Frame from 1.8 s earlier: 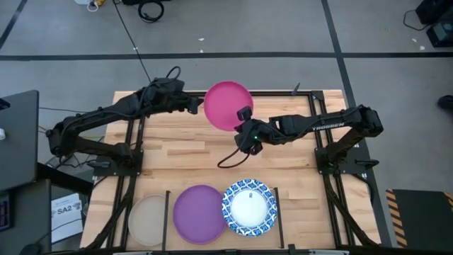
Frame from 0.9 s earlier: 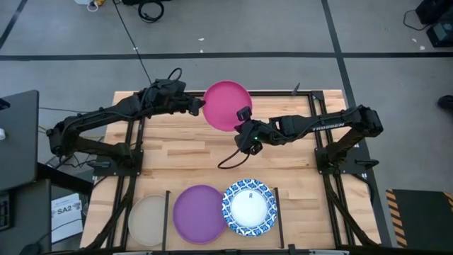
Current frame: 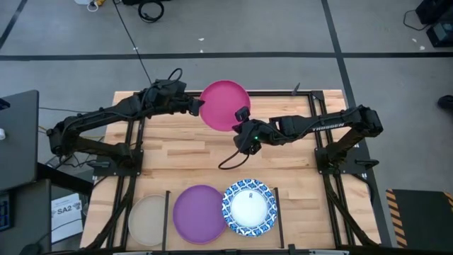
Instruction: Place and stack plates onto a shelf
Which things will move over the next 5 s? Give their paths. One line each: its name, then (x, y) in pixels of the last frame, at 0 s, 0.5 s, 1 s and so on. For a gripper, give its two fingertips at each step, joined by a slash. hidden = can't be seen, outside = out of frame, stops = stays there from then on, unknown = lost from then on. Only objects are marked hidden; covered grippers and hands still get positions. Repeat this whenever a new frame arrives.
pink plate: (225, 106) (224, 106) (224, 107) (223, 108) (222, 111) (221, 118) (221, 137) (208, 172) (193, 206) (189, 217) (190, 214)
robot's left gripper: (203, 101)/(204, 101) (203, 101)/(204, 101) (203, 102)/(204, 102) (203, 101)/(204, 101) (203, 101)/(203, 102) (204, 105)/(204, 105) (208, 117)/(208, 117) (207, 150)/(207, 150) (189, 186)/(189, 187) (183, 196)/(183, 197) (181, 191)/(181, 191)
robot's right gripper: (234, 128)/(234, 127) (230, 130)/(229, 127) (229, 131)/(227, 125) (227, 131)/(225, 123) (224, 140)/(222, 132) (235, 138)/(235, 131) (264, 130)/(267, 120) (282, 134)/(284, 124) (279, 140)/(281, 131) stops

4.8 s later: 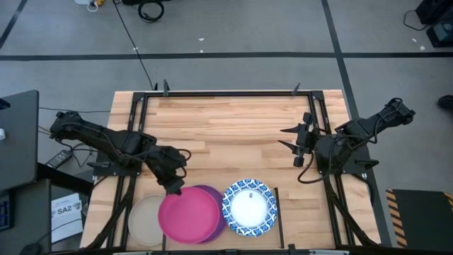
pink plate: (189, 215) (191, 212) (193, 209) (196, 208) (198, 211) stops
robot's left gripper: (180, 194)/(180, 194) (183, 188)/(184, 188) (184, 187)/(184, 187) (184, 185)/(186, 186) (184, 183)/(187, 187) (184, 183)/(188, 187) (186, 180)/(187, 186) (189, 160)/(190, 165) (170, 143)/(173, 148) (157, 145)/(160, 150) (152, 158)/(155, 163)

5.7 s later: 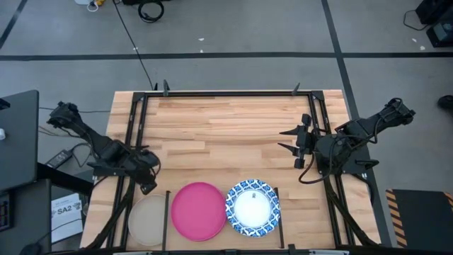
beige plate: (152, 220) (152, 220) (152, 220) (152, 220) (152, 220) (153, 220) (152, 215) (148, 207) (143, 198) (147, 196) (156, 186)
robot's left gripper: (152, 179)/(155, 184) (149, 187)/(152, 192) (149, 192)/(152, 197) (151, 193)/(154, 198) (152, 195)/(155, 201) (153, 195)/(155, 199) (150, 199)/(150, 199) (140, 198)/(140, 198) (126, 182)/(126, 183) (130, 181)/(130, 181) (138, 174)/(138, 175)

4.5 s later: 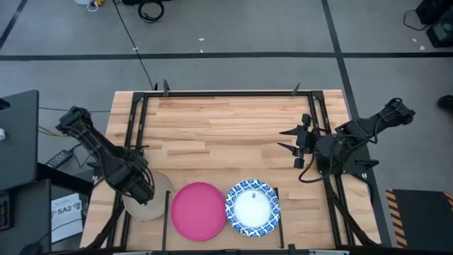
beige plate: (147, 196) (156, 186) (169, 163) (178, 137) (198, 127) (210, 137) (211, 174) (206, 203) (201, 210) stops
robot's left gripper: (130, 181)/(130, 181) (138, 174)/(138, 175) (151, 152)/(151, 152) (159, 128)/(159, 128) (180, 108)/(180, 108) (194, 116)/(194, 116) (192, 153)/(192, 153) (193, 186)/(194, 186) (183, 186)/(183, 186) stops

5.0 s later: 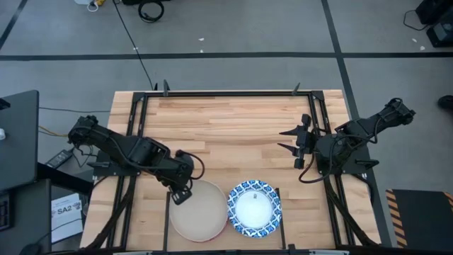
robot's left gripper: (183, 187)/(184, 188) (185, 187)/(187, 193) (185, 181)/(187, 189) (209, 149)/(210, 158) (211, 111)/(212, 121) (167, 113)/(168, 123) (155, 121)/(156, 129) (158, 128)/(159, 136) (164, 133)/(165, 141) (171, 136)/(172, 144) (175, 143)/(175, 151)
robot's right gripper: (278, 143)/(279, 134) (278, 143)/(279, 134) (278, 143)/(279, 134) (272, 143)/(273, 133) (272, 134)/(273, 123) (299, 124)/(299, 114) (313, 120)/(313, 110) (320, 118)/(320, 109) stops

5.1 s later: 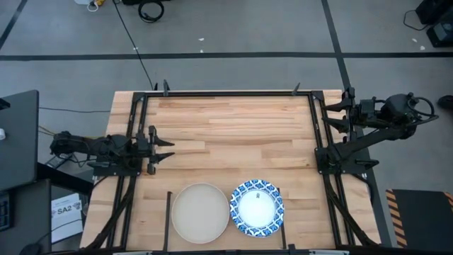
robot's left gripper: (175, 145)/(175, 152) (175, 145)/(175, 153) (175, 145)/(175, 153) (175, 145)/(175, 153) (175, 145)/(175, 153) (175, 145)/(175, 153) (175, 145)/(175, 153) (175, 142)/(175, 150) (177, 134)/(179, 142) stops
robot's right gripper: (320, 119)/(320, 109) (313, 128)/(312, 118) (299, 140)/(298, 131) (290, 141)/(289, 132) (292, 133)/(293, 124) (288, 132)/(289, 125) (283, 135)/(284, 128) stops

